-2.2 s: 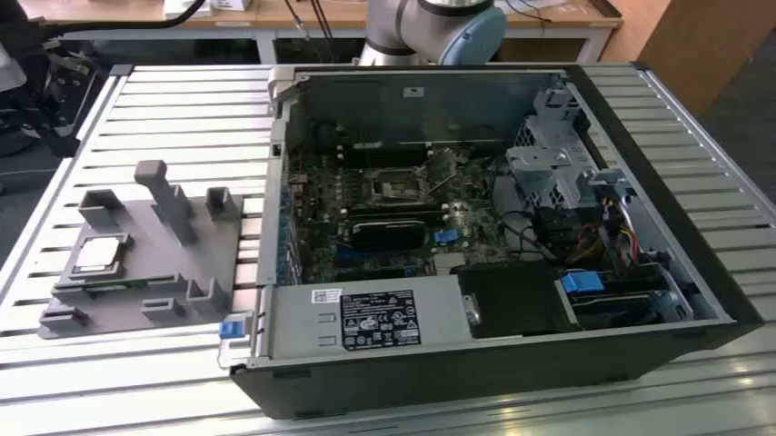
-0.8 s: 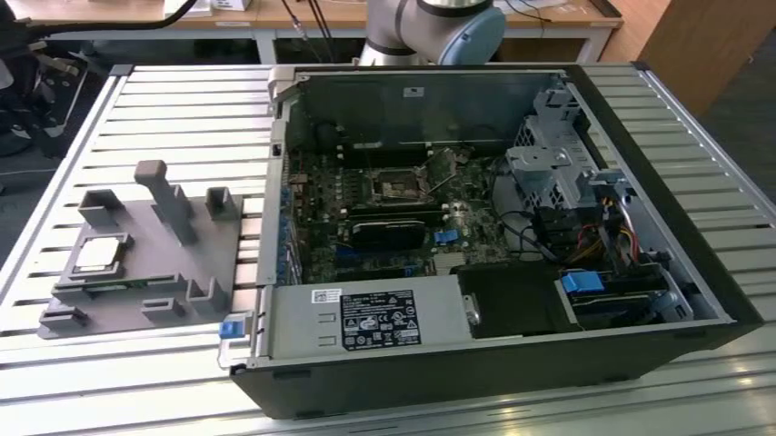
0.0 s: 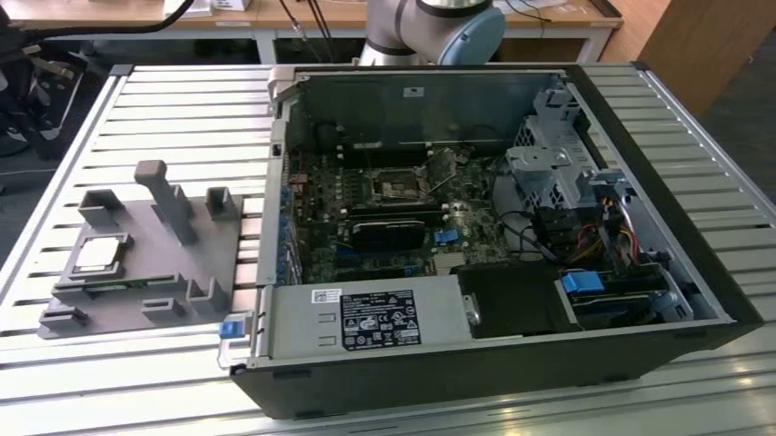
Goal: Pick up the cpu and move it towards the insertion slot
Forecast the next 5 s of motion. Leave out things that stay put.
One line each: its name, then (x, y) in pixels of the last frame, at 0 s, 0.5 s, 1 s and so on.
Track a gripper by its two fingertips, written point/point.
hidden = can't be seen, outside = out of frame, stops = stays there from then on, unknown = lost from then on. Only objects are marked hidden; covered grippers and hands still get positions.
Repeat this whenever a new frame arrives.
gripper: (54, 153)/(54, 153) (54, 154)/(53, 154) (53, 155)/(53, 155) (53, 156)/(53, 156) (53, 158)/(52, 158) (54, 160)/(53, 160) (50, 165)/(50, 165) (46, 168)/(46, 168) (41, 171)/(40, 171) (36, 174)/(35, 174) (44, 177)/(33, 178)

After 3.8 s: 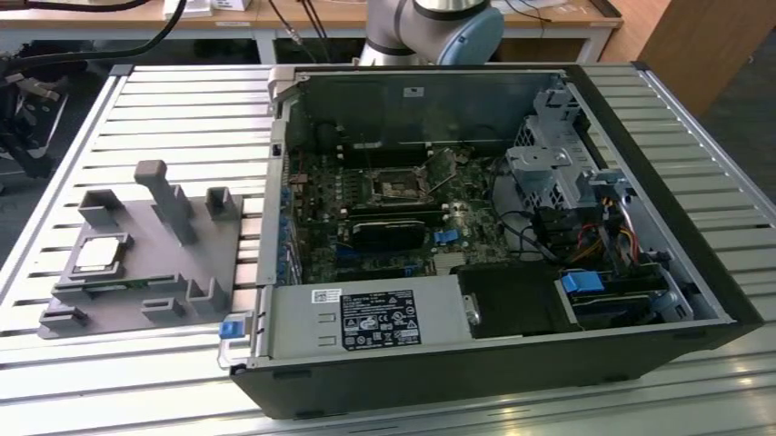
gripper: (42, 170)/(42, 170) (37, 173)/(37, 173) (37, 175)/(36, 175) (52, 180)/(29, 181) (64, 183)/(23, 185) (71, 186)/(21, 189) (72, 190)/(22, 193) (75, 194)/(26, 197) (77, 198)/(28, 201) (80, 202)/(32, 205) (84, 207)/(36, 210)

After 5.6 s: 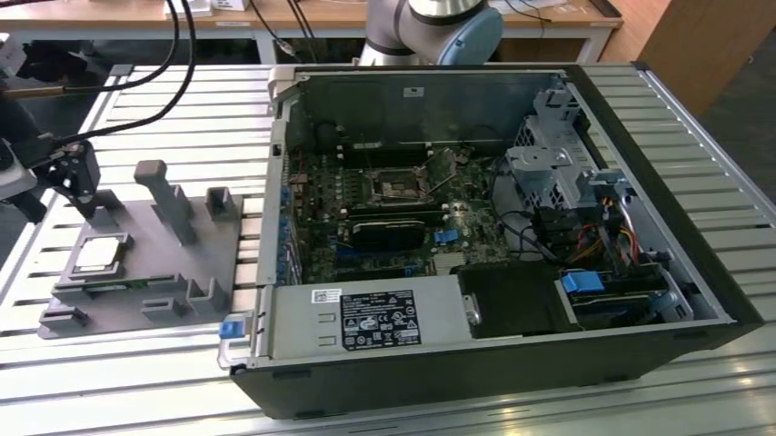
gripper: (88, 212)/(41, 216) (92, 216)/(43, 220) (97, 220)/(45, 224) (100, 223)/(49, 228) (102, 226)/(51, 230) (104, 229)/(54, 234) (108, 234)/(57, 238) (114, 237)/(55, 242) (118, 241)/(59, 246) (120, 244)/(63, 249) (122, 246)/(64, 251)

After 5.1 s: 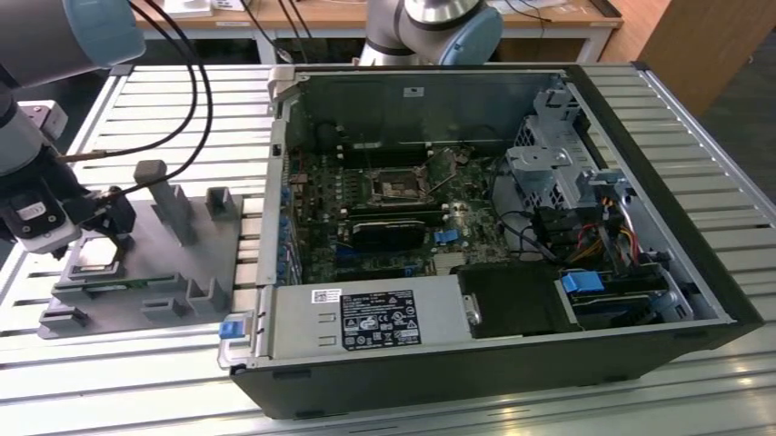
gripper: (122, 246)/(64, 251) (123, 249)/(66, 254) (125, 250)/(68, 255) (123, 251)/(70, 256) (122, 251)/(73, 256) (120, 252)/(76, 256) (117, 253)/(80, 256) (115, 251)/(78, 254) (111, 247)/(74, 250) stops

